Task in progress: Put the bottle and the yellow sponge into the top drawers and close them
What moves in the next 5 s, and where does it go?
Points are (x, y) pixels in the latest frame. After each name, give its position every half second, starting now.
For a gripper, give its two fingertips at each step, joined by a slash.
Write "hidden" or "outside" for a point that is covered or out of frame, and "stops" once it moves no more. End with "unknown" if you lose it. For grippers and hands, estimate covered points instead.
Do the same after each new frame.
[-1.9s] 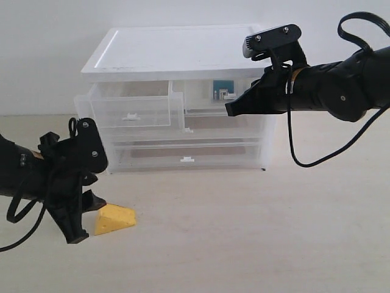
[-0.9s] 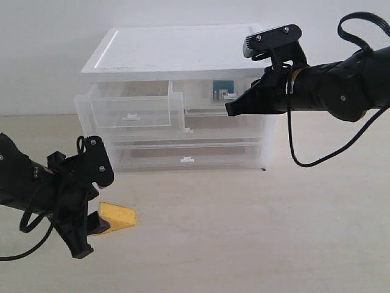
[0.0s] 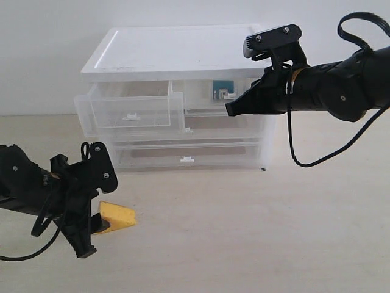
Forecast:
yellow wedge sponge: (114, 218) (118, 213) (121, 208) (121, 208) (121, 208) (123, 206) stops
robot's left gripper: (96, 198)/(105, 229) (101, 208)/(102, 211) (101, 206)/(103, 215) (102, 190)/(98, 228) (105, 179)/(102, 216) (108, 187)/(105, 198) (108, 189)/(108, 192) (101, 207)/(100, 209) (83, 169)/(84, 171) (65, 157)/(66, 159) (51, 151)/(53, 152)
robot's right gripper: (250, 95)/(250, 95) (251, 96)/(251, 96) (251, 96)/(251, 96) (251, 96)/(251, 96) (251, 96)/(251, 96) (251, 96)/(251, 96) (251, 96)/(251, 96) (252, 99)/(254, 99) (235, 119)/(249, 112) (143, 192)/(166, 173) (118, 197)/(144, 179)

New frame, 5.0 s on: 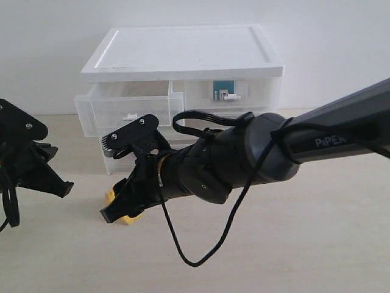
yellow wedge sponge: (124, 205) (122, 204) (116, 202) stops
robot's left gripper: (51, 151)/(53, 152) (45, 147)/(47, 149) stops
robot's right gripper: (118, 197)/(144, 179) (103, 217)/(128, 198) (104, 213)/(120, 199) (117, 209)/(117, 209) (113, 223)/(128, 199) (109, 207)/(124, 182) (111, 205)/(123, 182) (104, 212)/(120, 181) (95, 192)/(116, 166) (85, 200)/(106, 173) (89, 215)/(110, 188)

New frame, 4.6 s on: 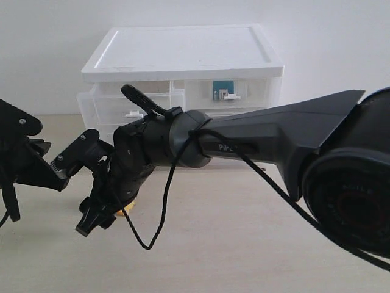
yellow wedge sponge: (114, 203) (113, 201) (108, 201) (103, 201) (99, 201) (98, 203) (96, 206) (95, 208) (95, 208) (96, 199) (98, 185)
robot's left gripper: (45, 146)/(47, 147) (45, 146)/(47, 147) (44, 146)/(46, 148) (43, 148)/(45, 149) (35, 146)/(37, 147) stops
robot's right gripper: (92, 217)/(113, 190) (89, 216)/(110, 189) (88, 214)/(109, 187) (84, 225)/(101, 203) (89, 212)/(108, 187) (89, 208)/(108, 185) (72, 208)/(93, 184) (77, 209)/(95, 187) (79, 205)/(92, 190) (80, 207)/(92, 192) (83, 205)/(95, 189)

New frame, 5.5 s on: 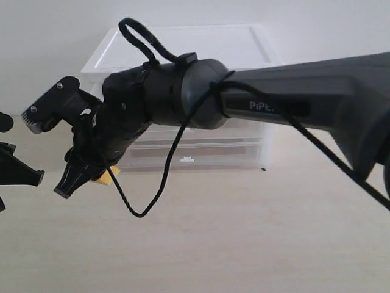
yellow wedge sponge: (100, 171) (110, 88) (125, 87) (135, 86) (137, 87) (136, 92) (131, 99) (129, 96) (128, 93) (128, 106) (129, 120)
small clear plastic drawer: (133, 107) (133, 107) (133, 108) (133, 109) (133, 109) (131, 112) (127, 116) stops
robot's left gripper: (9, 148)/(12, 149) (19, 149)/(22, 150) (25, 149)/(27, 150) (27, 148)/(29, 149) (27, 148)/(29, 149) (27, 148)/(30, 149) (28, 148)/(30, 149) (31, 148)/(33, 149) (33, 147)/(35, 148) (38, 147)/(40, 148) (81, 160)/(83, 161)
robot's right gripper: (77, 169)/(90, 152) (86, 84)/(101, 67) (120, 80)/(130, 63) (122, 86)/(130, 67) (125, 88)/(130, 68) (121, 96)/(126, 76) (116, 103)/(122, 85) (114, 98)/(122, 80) (113, 92)/(122, 74) (114, 88)/(128, 64) (201, 49)/(215, 40)

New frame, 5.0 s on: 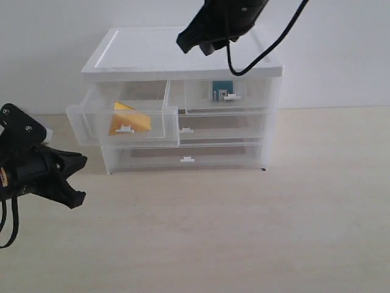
yellow wedge sponge: (129, 120) (129, 120) (129, 120) (130, 111) (135, 103) (138, 97) stops
small clear plastic drawer: (127, 117) (127, 117) (127, 117) (128, 112) (133, 103) (137, 98) stops
robot's left gripper: (81, 160)/(83, 161) (100, 151)/(117, 156) (118, 151)/(142, 158) (113, 118)/(139, 124) (125, 117)/(150, 122) (130, 97)/(155, 102) (130, 97)/(155, 104) (128, 100)/(153, 107) (99, 104)/(126, 113) (46, 74)/(78, 84) (82, 65)/(85, 66)
robot's right gripper: (201, 49)/(215, 40) (245, 60)/(258, 53) (248, 59)/(261, 51) (247, 58)/(261, 51) (242, 59)/(255, 52) (238, 55)/(252, 48) (233, 49)/(246, 43) (233, 49)/(246, 43) (233, 49)/(247, 43) (251, 32)/(267, 26) (304, 13)/(304, 13)

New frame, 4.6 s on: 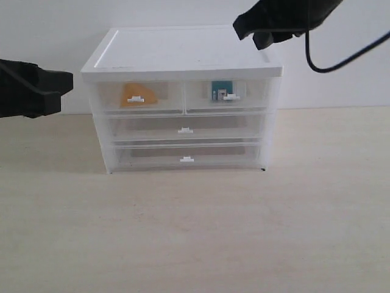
robot's left gripper: (41, 70)/(74, 79) (81, 68)/(83, 68) outside outside outside outside outside outside outside outside outside
robot's right gripper: (258, 43)/(274, 36) (303, 17)/(303, 17) (300, 57)/(301, 56) (303, 80)/(303, 80) (332, 101)/(332, 101) (375, 139)/(375, 139) (372, 150)/(372, 150) stops

